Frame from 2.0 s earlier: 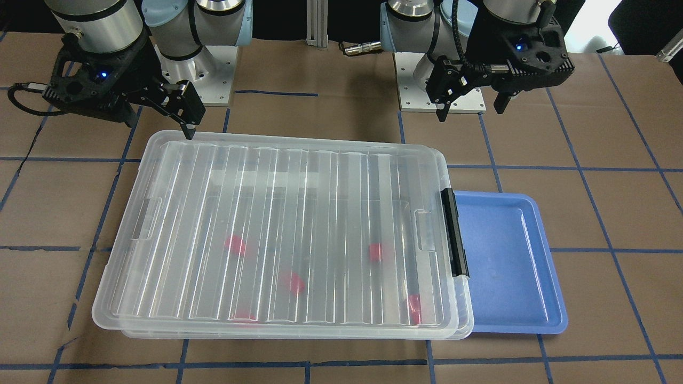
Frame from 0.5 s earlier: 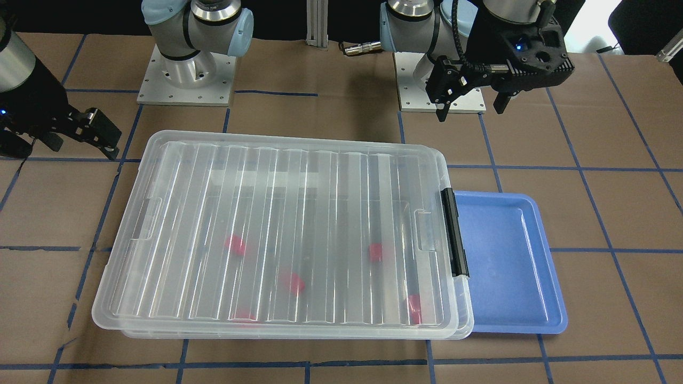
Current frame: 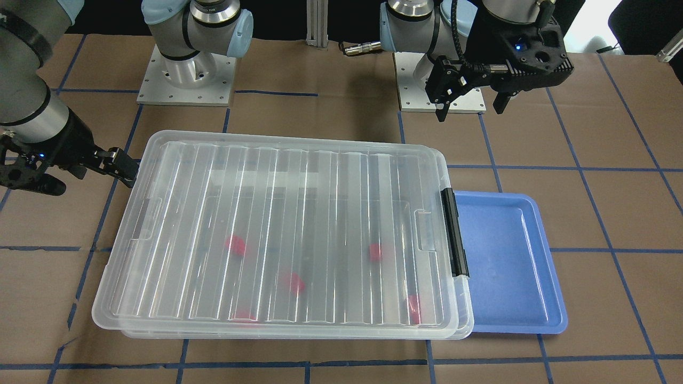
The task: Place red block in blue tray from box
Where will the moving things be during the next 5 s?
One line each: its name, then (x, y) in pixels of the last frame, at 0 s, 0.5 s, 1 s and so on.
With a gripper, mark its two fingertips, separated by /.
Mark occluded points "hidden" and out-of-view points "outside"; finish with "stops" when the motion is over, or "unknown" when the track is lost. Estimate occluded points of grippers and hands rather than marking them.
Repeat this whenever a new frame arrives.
clear plastic box lid: (286, 230) (285, 230) (276, 231) (252, 230) (227, 226) (202, 223) (184, 220) stops
robot's left gripper: (494, 111)/(442, 118) (494, 111)/(442, 118) (494, 111)/(442, 118) (494, 111)/(442, 118) (494, 111)/(442, 118) (494, 111)/(442, 118) (493, 112)/(441, 118) (485, 130)/(431, 121) (466, 168)/(427, 138) (432, 207)/(412, 169) (399, 246)/(390, 210)
robot's right gripper: (131, 181)/(85, 173) (143, 195)/(99, 187) (135, 200)/(88, 197) (106, 200)/(57, 197) (79, 198)/(30, 196) (54, 195)/(4, 195) (40, 193)/outside (22, 180)/outside (41, 140)/outside (123, 118)/(72, 105) (189, 113)/(139, 101)

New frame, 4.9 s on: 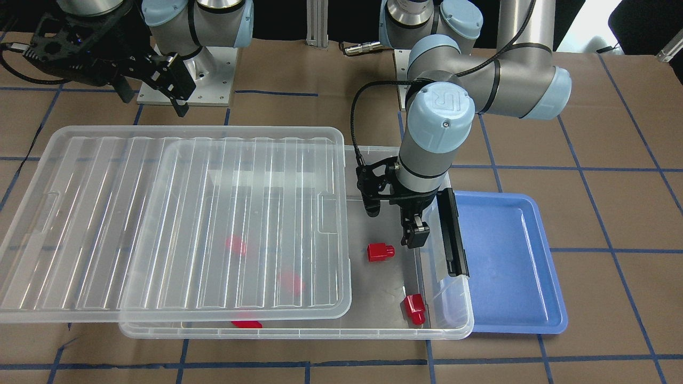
red block: (380, 252) (380, 252) (380, 253) (380, 257) (406, 239) (434, 220) (469, 222) (510, 238) (504, 243) (495, 248) (489, 252)
robot's left gripper: (405, 239)/(394, 202) (388, 261)/(383, 225) (384, 274)/(379, 239) (383, 269)/(380, 248) (388, 255)/(386, 240) (419, 226)/(415, 210) (500, 225)/(492, 210) (516, 245)/(512, 230) (496, 257)/(494, 243) (493, 262)/(489, 242) (499, 254)/(488, 217)
robot's right gripper: (180, 113)/(130, 100) (193, 126)/(142, 114) (189, 139)/(136, 127) (188, 138)/(136, 127) (189, 137)/(138, 125) (181, 137)/(130, 124) (147, 141)/(93, 129) (48, 140)/outside outside (8, 160)/outside (29, 165)/outside

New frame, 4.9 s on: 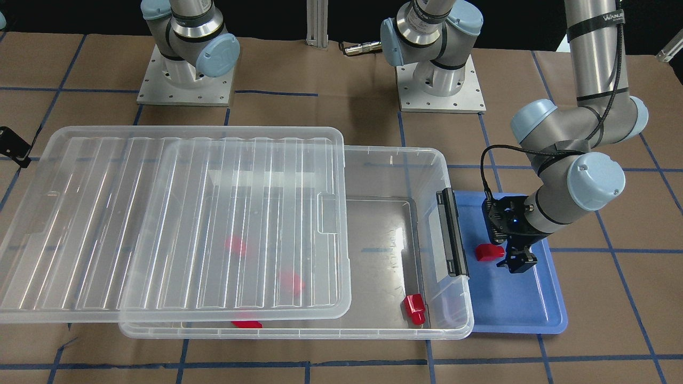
clear plastic box lid: (184, 220) (184, 220) (189, 222) (195, 224) (200, 226) (214, 229) (228, 231) (244, 233) (258, 234) (271, 234) (285, 234)
robot's left gripper: (498, 261)/(489, 226) (493, 215)/(476, 175) (473, 168)/(444, 129) (487, 144)/(441, 114) (508, 137)/(452, 128) (510, 129)/(455, 132) (499, 129)/(446, 132) stops
robot's right gripper: (25, 164)/outside (34, 167)/outside (44, 167)/(6, 160) (55, 167)/(18, 160) (64, 171)/(28, 163) (76, 174)/(40, 167) (86, 178)/(47, 173) (97, 181)/(57, 177) (119, 184)/(79, 180) (135, 185)/(95, 181) (120, 187)/(77, 183)

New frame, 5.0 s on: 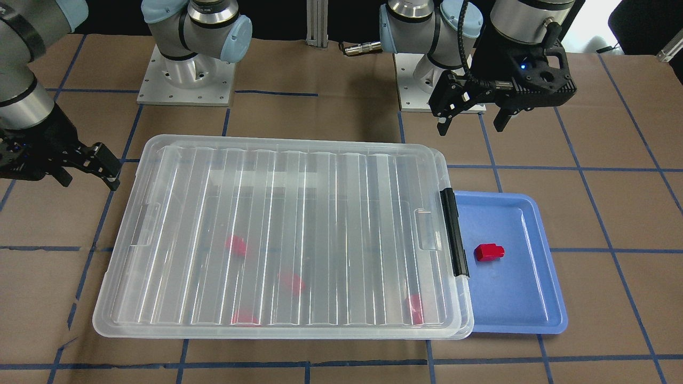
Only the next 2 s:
robot's right gripper: (117, 186)/(73, 182) (105, 162)/(56, 154) (145, 136)/(91, 125) (175, 130)/(121, 118) (186, 128)/(132, 116)

